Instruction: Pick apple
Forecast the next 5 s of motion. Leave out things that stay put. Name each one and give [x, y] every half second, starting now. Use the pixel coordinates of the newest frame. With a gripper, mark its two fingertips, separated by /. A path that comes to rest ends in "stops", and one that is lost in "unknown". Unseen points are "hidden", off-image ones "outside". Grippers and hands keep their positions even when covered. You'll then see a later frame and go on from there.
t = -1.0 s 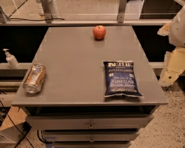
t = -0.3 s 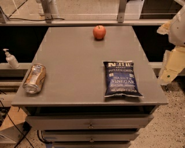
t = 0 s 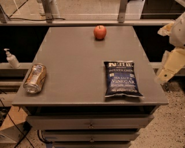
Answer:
robot gripper: [157, 81]/[158, 32] [147, 74]/[155, 32] [136, 66]/[148, 31] [133, 63]/[145, 29] [124, 56]/[140, 24] [115, 50]/[133, 23] [107, 45]/[126, 22] [101, 42]/[121, 23] [100, 43]/[119, 25] [97, 43]/[115, 27] [93, 41]/[110, 28]

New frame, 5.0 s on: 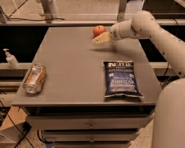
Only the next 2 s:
robot gripper: [93, 41]/[110, 28] [90, 40]/[105, 28] [89, 37]/[98, 28] [91, 32]/[95, 28] [92, 29]/[96, 25]

